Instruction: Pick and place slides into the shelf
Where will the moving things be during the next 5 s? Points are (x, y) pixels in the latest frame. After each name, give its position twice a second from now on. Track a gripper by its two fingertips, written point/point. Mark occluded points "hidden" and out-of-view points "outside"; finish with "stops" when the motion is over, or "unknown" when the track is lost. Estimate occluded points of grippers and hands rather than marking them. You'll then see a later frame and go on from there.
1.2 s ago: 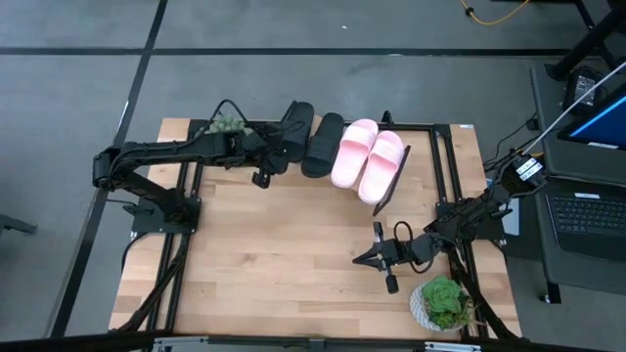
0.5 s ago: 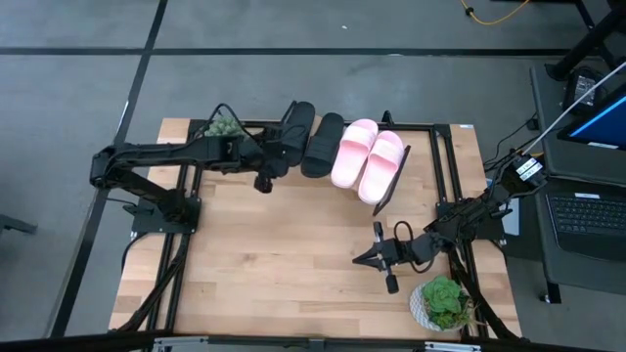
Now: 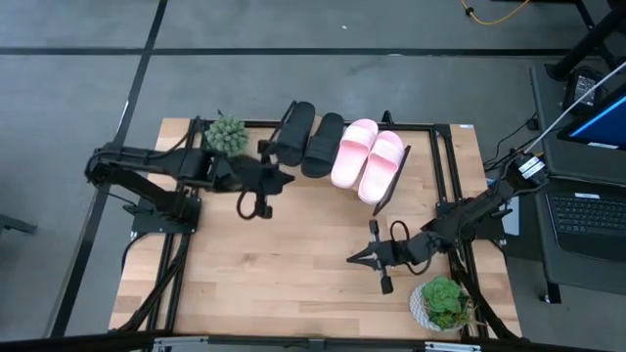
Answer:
robot's left gripper: (295, 177)/(295, 178) (284, 217)/(284, 217) (250, 204)/(250, 204) (249, 211)/(249, 211) (248, 193)/(248, 193) (251, 183)/(251, 183) stops
robot's right gripper: (348, 261)/(348, 261) (357, 242)/(357, 241) (363, 243)/(363, 243) (379, 231)/(379, 231) (389, 220)/(389, 220) (405, 206)/(405, 206) (405, 208)/(405, 208) (397, 211)/(397, 211) (400, 226)/(400, 226) (401, 233)/(401, 233) (403, 232)/(402, 230)

